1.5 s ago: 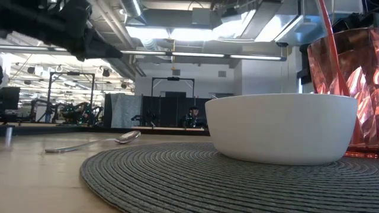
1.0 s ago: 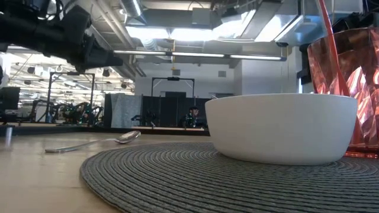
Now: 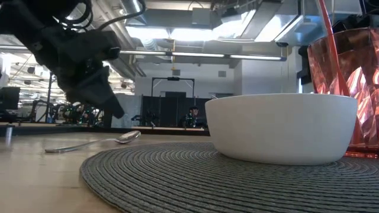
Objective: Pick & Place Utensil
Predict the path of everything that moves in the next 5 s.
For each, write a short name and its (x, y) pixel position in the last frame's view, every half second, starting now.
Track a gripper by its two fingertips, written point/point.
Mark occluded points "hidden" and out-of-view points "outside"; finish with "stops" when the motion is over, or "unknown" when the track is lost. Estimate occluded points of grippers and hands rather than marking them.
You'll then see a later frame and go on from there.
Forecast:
metal spoon: (95, 142) (95, 142) (95, 142) (95, 142) (100, 133) (131, 89) (165, 81) (201, 96) (230, 109) (231, 112) (233, 114)
robot's left gripper: (125, 114)/(125, 114) (121, 115)/(121, 115) (121, 123)/(122, 123) (107, 141)/(114, 140) (104, 154)/(107, 155) (132, 103)/(132, 103) (208, 56)/(208, 55) (249, 100)/(250, 100) (247, 104)/(251, 103) (211, 13)/(211, 13) outside
robot's right gripper: (305, 50)/(304, 51) (303, 51)/(302, 52) (303, 51)/(302, 52) (304, 51)/(303, 52) (304, 51)/(303, 52) (304, 51)/(303, 52) (305, 49)/(304, 50) (307, 48)/(306, 49) (307, 48)/(306, 48) (308, 47)/(307, 48) (307, 37)/(307, 38)

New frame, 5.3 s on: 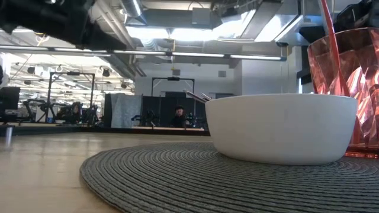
robot's left gripper: (129, 46)/(129, 46) (117, 42)/(117, 42) (116, 64)/(116, 64) (116, 53)/(116, 53) (111, 39)/(111, 39) (109, 46)/(109, 46) (95, 14)/(95, 14) (90, 20)/(90, 20) (96, 47)/(96, 47) (103, 68)/(103, 68) (105, 54)/(105, 54)
robot's right gripper: (305, 30)/(305, 30) (293, 20)/(293, 20) (300, 17)/(300, 17) outside (347, 8)/(347, 8) (318, 27)/(318, 27) (320, 22)/(320, 22) (323, 23)/(323, 23) (313, 45)/(313, 45) (310, 49)/(310, 49) (315, 39)/(315, 39)

